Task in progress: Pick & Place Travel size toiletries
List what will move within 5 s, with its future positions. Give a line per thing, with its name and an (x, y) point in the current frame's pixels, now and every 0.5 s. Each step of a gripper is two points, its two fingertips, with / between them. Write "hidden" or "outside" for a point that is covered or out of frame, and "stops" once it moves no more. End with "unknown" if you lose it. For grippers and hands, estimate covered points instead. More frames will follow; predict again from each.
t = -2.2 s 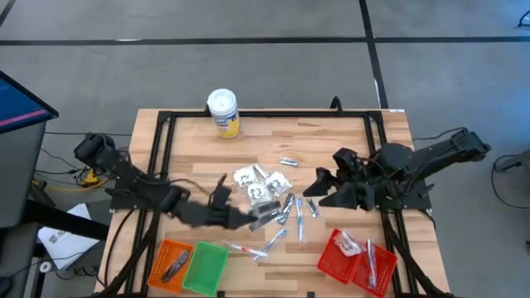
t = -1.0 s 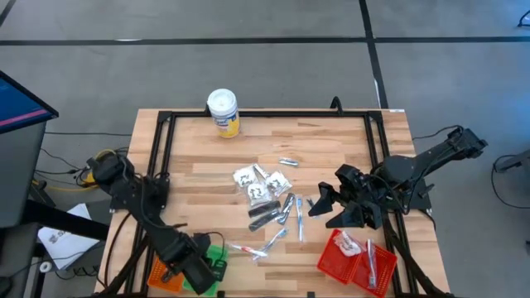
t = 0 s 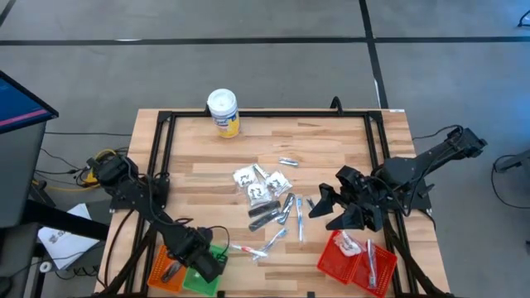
wrapped silver nail clipper: hidden (200, 267) (200, 267) (208, 255) (231, 222) (260, 204) (294, 197) (288, 204) (286, 202) (285, 198) (285, 197)
robot's left gripper: (200, 265)/(202, 265) (200, 264)/(202, 265) (200, 265)/(204, 266) (203, 261)/(207, 262) (230, 223)/(233, 224) (263, 178)/(264, 180) (295, 195)/(296, 197) (287, 208)/(287, 211) (280, 185)/(282, 189) (285, 154)/(289, 162) (291, 156)/(295, 167)
robot's right gripper: (326, 228)/(310, 218) (326, 228)/(310, 218) (326, 228)/(310, 218) (325, 227)/(310, 218) (321, 220)/(307, 211) (306, 185)/(296, 178) (307, 180)/(301, 171) (303, 195)/(298, 181) (301, 191)/(292, 178) (308, 189)/(296, 175) (317, 197)/(303, 181)

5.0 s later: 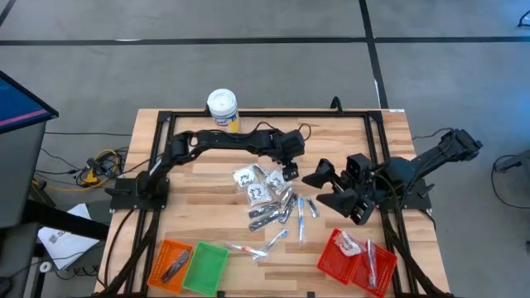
wrapped silver nail clipper: hidden hidden hidden (288, 161) hidden (284, 159) (274, 168) hidden hidden hidden hidden
robot's left gripper: (291, 156)/(295, 167) (289, 157)/(293, 168) (290, 162)/(294, 172) (287, 168)/(291, 177) (287, 171)/(287, 173) (287, 160)/(288, 161) (278, 170)/(279, 171) (246, 208)/(248, 209) (219, 260)/(221, 260) (210, 266)/(212, 266) (203, 266)/(211, 268)
robot's right gripper: (317, 197)/(303, 181) (318, 203)/(304, 186) (317, 203)/(303, 187) (317, 205)/(303, 190) (319, 206)/(304, 190) (316, 201)/(302, 186) (319, 198)/(305, 183) (329, 206)/(311, 193) (326, 206)/(309, 193) (326, 209)/(309, 196) (327, 214)/(310, 200)

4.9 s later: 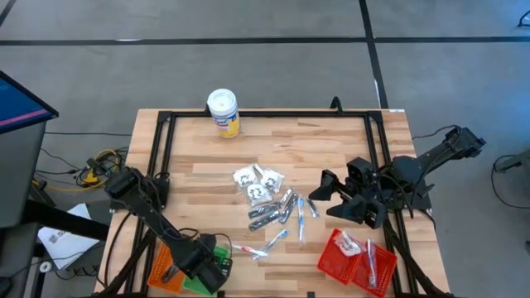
robot's left gripper: (204, 265)/(211, 267) (206, 261)/(214, 263) (231, 233)/(236, 235) (261, 197)/(265, 199) (268, 168)/(271, 171) (277, 165)/(280, 168) (277, 167)/(280, 171) stops
robot's right gripper: (327, 212)/(310, 199) (327, 217)/(310, 203) (329, 219)/(311, 205) (311, 211)/(301, 200) (303, 210)/(306, 201) (314, 198)/(325, 192) (313, 203)/(325, 195) (310, 210)/(320, 200) (308, 213)/(317, 203) (304, 211)/(314, 202) (304, 210)/(314, 201)

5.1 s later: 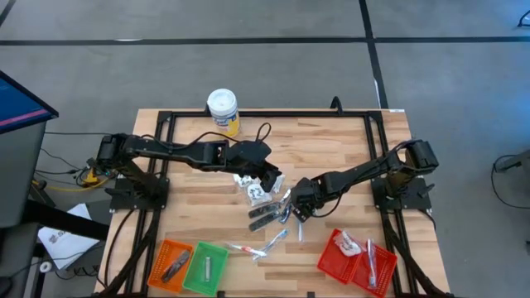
wrapped silver nail clipper: hidden hidden hidden hidden hidden (296, 170) (292, 166) (288, 162) (287, 162) (287, 162) (277, 174)
robot's left gripper: (278, 169)/(281, 173) (279, 169)/(282, 172) (279, 169)/(282, 172) (284, 177)/(286, 180) (291, 171)/(291, 173) (292, 159)/(290, 160) stops
robot's right gripper: (304, 210)/(314, 201) (312, 209)/(318, 204) (316, 209)/(318, 207) (304, 191)/(305, 190) (296, 172)/(296, 171) (294, 168)/(294, 168) (291, 159)/(291, 159) (284, 161)/(284, 161) (284, 161)/(284, 161) (284, 161)/(284, 161) (290, 168)/(287, 167)

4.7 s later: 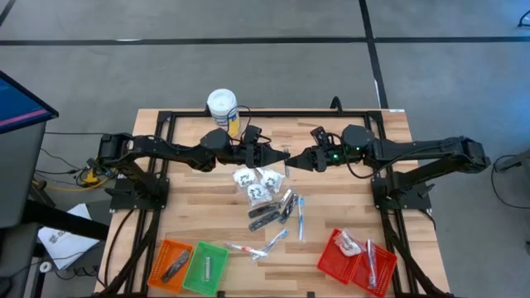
wrapped silver nail clipper: (287, 162) (271, 181) (256, 201) (241, 224) (225, 248) (209, 272) hidden (214, 270) stops
robot's left gripper: (290, 156)/(289, 156) (290, 161)/(289, 161) (263, 191)/(264, 191) (245, 236)/(247, 236) (217, 255)/(219, 255) (212, 264)/(214, 265) (210, 267)/(215, 268) (213, 267)/(217, 269) (246, 231)/(247, 231) (247, 234)/(247, 234) (246, 234)/(244, 241)
robot's right gripper: (284, 163)/(284, 162) (296, 161)/(292, 161) (318, 168)/(309, 166) (324, 206)/(312, 200) (323, 216)/(312, 210) (319, 220)/(309, 213) (319, 220)/(309, 213) (319, 220)/(310, 213) (321, 223)/(311, 216) (307, 199)/(302, 193) (301, 183)/(299, 179)

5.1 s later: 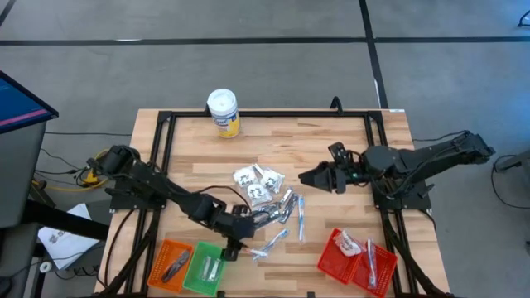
wrapped red and white toothbrush: (247, 250) (247, 250) (247, 248) (256, 228) (270, 199) (282, 170) (282, 148) (282, 149) (283, 150) stops
robot's left gripper: (249, 236)/(247, 247) (247, 240)/(243, 256) (244, 246)/(243, 247) (249, 230)/(249, 230) (269, 201)/(269, 201) (278, 171)/(278, 171) (278, 154)/(278, 154) stops
robot's right gripper: (300, 180)/(298, 177) (300, 181)/(298, 178) (300, 181)/(298, 177) (300, 180)/(298, 177) (305, 170)/(298, 167) (312, 159)/(301, 157) (294, 148)/(289, 145) (290, 147)/(282, 144) (286, 149)/(281, 146) stops

